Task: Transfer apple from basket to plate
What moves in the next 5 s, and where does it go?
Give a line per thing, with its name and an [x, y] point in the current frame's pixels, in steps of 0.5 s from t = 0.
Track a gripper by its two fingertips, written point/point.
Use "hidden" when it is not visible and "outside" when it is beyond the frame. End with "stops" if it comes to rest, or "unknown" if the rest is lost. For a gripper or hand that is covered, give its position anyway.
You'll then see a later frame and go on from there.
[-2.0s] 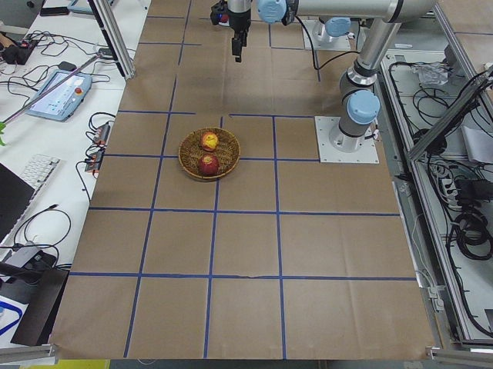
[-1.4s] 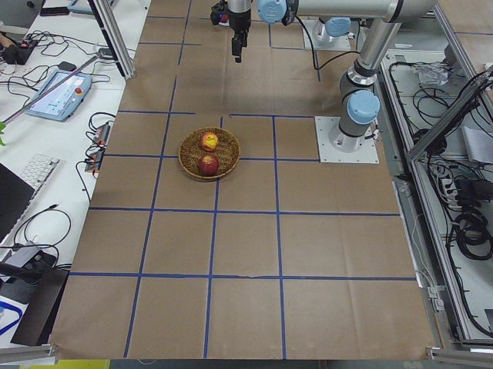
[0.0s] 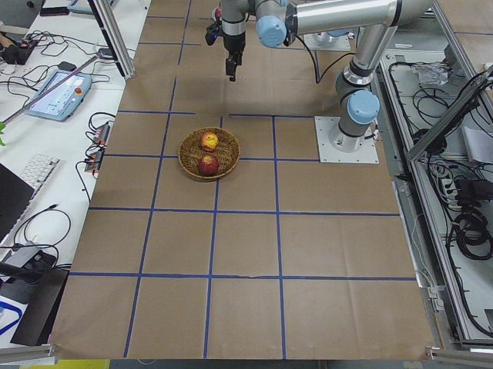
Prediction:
yellow-red apple: [210, 141] [210, 141] [210, 141] [209, 137] [207, 129] [206, 120] [206, 108] [209, 90] [211, 71] [213, 69] [215, 70]
robot's left gripper: [233, 82]/[239, 67] [217, 122]/[226, 107] [208, 141]/[218, 126] [207, 148]/[217, 134] [207, 150]/[216, 138] [206, 141]/[212, 133] [206, 108]/[210, 101] [212, 86]/[215, 79] [212, 75]/[215, 68] [214, 75]/[217, 68] [216, 75]/[219, 69]

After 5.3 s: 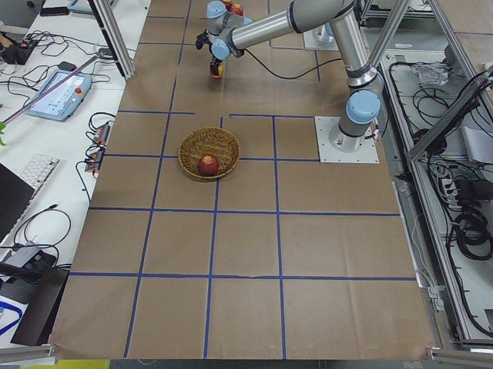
yellow-red apple: [216, 70] [216, 70] [216, 70] [216, 70] [216, 70] [216, 70] [216, 70] [216, 70] [216, 70] [216, 70] [214, 52]
robot's left gripper: [217, 75]/[220, 69] [215, 74]/[220, 64] [217, 56]/[222, 44] [228, 44]/[233, 31] [238, 48]/[242, 33] [239, 53]/[244, 39] stops
robot's right gripper: outside outside outside outside [231, 5]/outside [225, 25]/[228, 14] [216, 50]/[219, 39] [213, 67]/[215, 55] [215, 77]/[218, 65] [218, 77]/[220, 68] [214, 66]/[216, 58]

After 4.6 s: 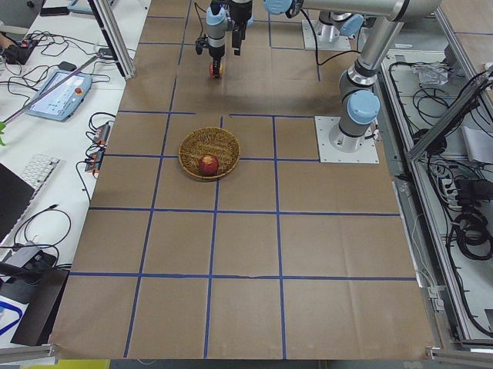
yellow-red apple: [216, 70] [213, 46] hidden hidden hidden hidden hidden hidden hidden hidden hidden
robot's right gripper: [218, 76]/[219, 68] [213, 58]/[215, 50] [215, 21]/[216, 14] outside [227, 0]/outside [228, 3]/outside [229, 2]/outside [230, 5]/outside outside outside outside

